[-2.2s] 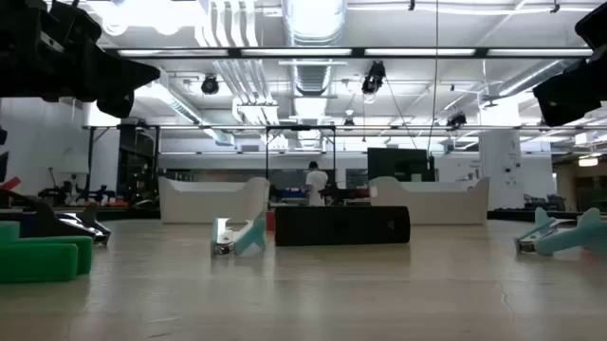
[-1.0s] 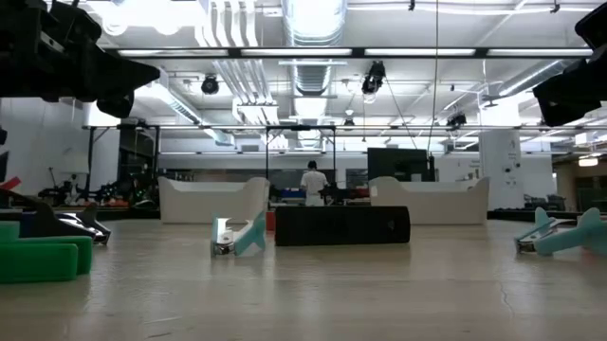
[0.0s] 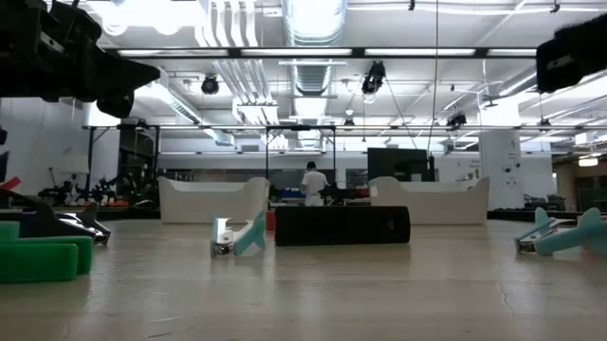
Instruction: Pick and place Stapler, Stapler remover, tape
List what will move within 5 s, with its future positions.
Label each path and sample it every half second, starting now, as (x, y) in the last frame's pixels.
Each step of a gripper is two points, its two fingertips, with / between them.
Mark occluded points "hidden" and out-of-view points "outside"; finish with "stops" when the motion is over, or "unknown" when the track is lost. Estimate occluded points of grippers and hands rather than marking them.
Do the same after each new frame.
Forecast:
pink tape roll: hidden hidden hidden hidden hidden hidden hidden (567, 202) (494, 161) (439, 143) (431, 155)
robot's right gripper: (563, 33)/(563, 33) outside (542, 1)/(533, 12) (534, 96)/(512, 109) (601, 172)/(569, 179) outside/(581, 221) outside/(587, 226) (576, 227)/(571, 226) (467, 160)/(464, 160) (420, 131)/(420, 130) (437, 165)/(438, 164)

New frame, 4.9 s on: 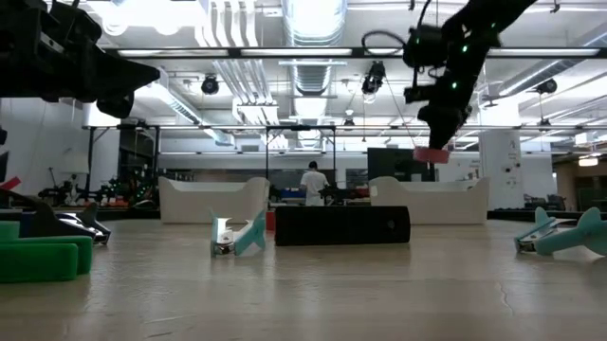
red tape roll: (287, 221) (287, 221) (287, 221) (287, 221) (287, 221) (287, 221) (287, 221) (290, 221) (302, 210) (331, 171) (377, 115)
robot's left gripper: (158, 87)/(156, 86) (158, 87)/(156, 86) (158, 87)/(156, 86) (158, 87)/(156, 86) (158, 87)/(156, 86) (158, 87)/(156, 86) (158, 89)/(156, 88) (158, 94)/(156, 92) (158, 95)/(156, 94) (157, 98)/(155, 97) (157, 101)/(155, 99)
robot's right gripper: (433, 156)/(434, 156) (445, 191)/(446, 190) (446, 196)/(448, 194) (445, 196)/(449, 193) (420, 171)/(424, 168) (342, 142)/(341, 144) (303, 173)/(302, 173) (292, 217)/(290, 214) (301, 218)/(300, 218) (328, 157)/(327, 157) (375, 111)/(375, 112)

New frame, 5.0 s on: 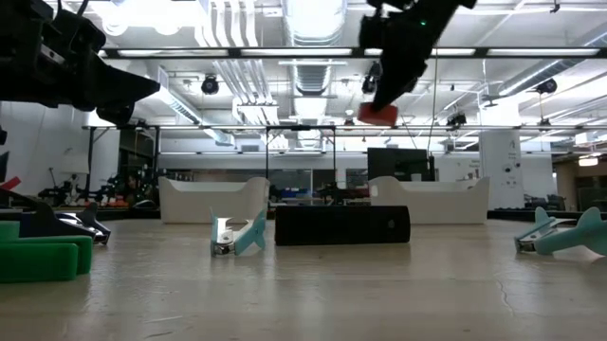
red tape roll: (377, 115) (419, 147) (437, 176) (442, 188) (447, 190) (448, 193) hidden hidden hidden hidden hidden
robot's left gripper: (157, 101)/(155, 99) (157, 102)/(155, 100) (157, 102)/(155, 100) (157, 102)/(155, 100) (157, 102)/(155, 100) (157, 102)/(155, 101) (157, 102)/(155, 100) (157, 102)/(155, 101) (157, 102)/(155, 101) (161, 77)/(160, 74) (170, 112)/(169, 99)
robot's right gripper: (375, 111)/(375, 112) (419, 152)/(420, 152) (431, 182)/(433, 182) (435, 191)/(437, 190) (437, 194)/(440, 193) (438, 201)/(440, 200) (437, 201)/(440, 200) (433, 182)/(440, 180) (402, 118)/(406, 121) (387, 108)/(387, 109) (381, 98)/(381, 98)

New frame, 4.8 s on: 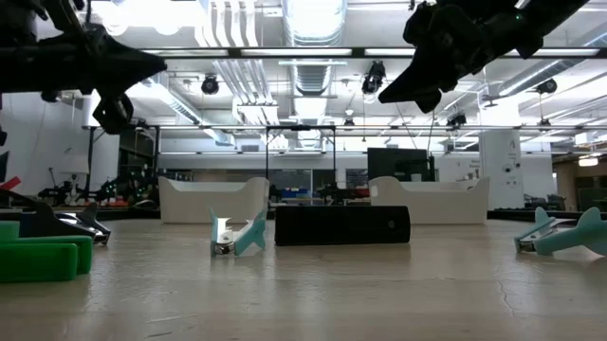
blue tape roll: hidden hidden hidden hidden hidden (214, 141) (267, 115) (320, 89) (326, 80) (330, 75) (334, 73)
robot's left gripper: (167, 80)/(166, 76) (140, 159)/(144, 144) (75, 194)/(75, 187) (70, 221)/(70, 220) (102, 218)/(102, 217) (224, 129)/(228, 127) (271, 95)/(277, 95) (318, 79)/(323, 81) (316, 73)/(320, 76) (318, 66)/(323, 70) (327, 63)/(331, 66)
robot's right gripper: (380, 99)/(380, 99) (380, 96)/(380, 97) (383, 104)/(383, 105) (381, 103)/(381, 104) (381, 103)/(381, 103) (373, 80)/(373, 81) (365, 64)/(366, 75) (357, 59)/(357, 74) (343, 66)/(345, 81) stops

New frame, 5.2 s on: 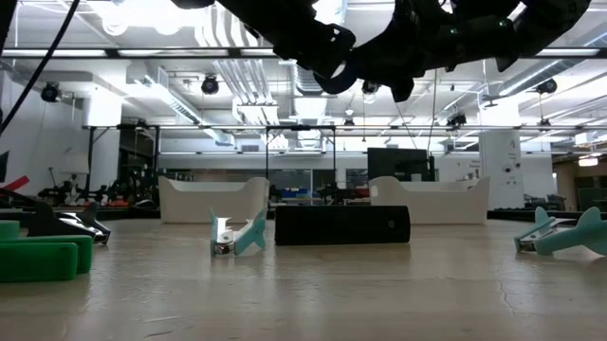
blue tape roll: (335, 73) (341, 86) (394, 138) (401, 176) (408, 182) (406, 179) hidden hidden hidden hidden hidden
robot's left gripper: (327, 62)/(332, 65) (323, 59)/(338, 67) (302, 101)/(320, 106) (301, 120)/(318, 122) (300, 120)/(317, 122) (300, 120)/(317, 122) (300, 120)/(317, 122) (300, 120)/(317, 122) (300, 120)/(317, 122) (287, 129)/(304, 133) (229, 178)/(237, 183)
robot's right gripper: (344, 62)/(345, 72) (350, 78)/(351, 85) (396, 132)/(401, 134) (392, 173)/(398, 176) (403, 186)/(413, 187) (392, 166)/(400, 168) (427, 201)/(427, 201) (404, 181)/(404, 181) (409, 199)/(409, 199) (401, 184)/(401, 184) (394, 179)/(394, 179)

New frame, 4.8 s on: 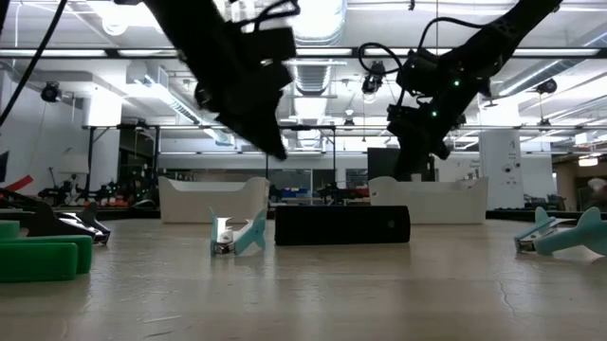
green tape roll: (3, 236) (3, 236) (3, 236) (3, 236) (5, 236) (6, 235) (17, 226) (70, 185) hidden hidden hidden
green stapler: (36, 260) (36, 260) (36, 260) (37, 260) (41, 260) (45, 260) (53, 260) (84, 258) stops
robot's left gripper: (267, 154)/(279, 159) (175, 193)/(174, 191) outside outside outside outside outside (144, 146)/(144, 140) outside outside outside
robot's right gripper: (394, 179)/(394, 179) (393, 173)/(393, 173) (395, 162)/(395, 162) (392, 157)/(392, 157) (391, 156)/(391, 156) (390, 155)/(390, 155) (387, 153)/(387, 153) (370, 116)/(370, 116) (362, 27)/(359, 31) outside outside

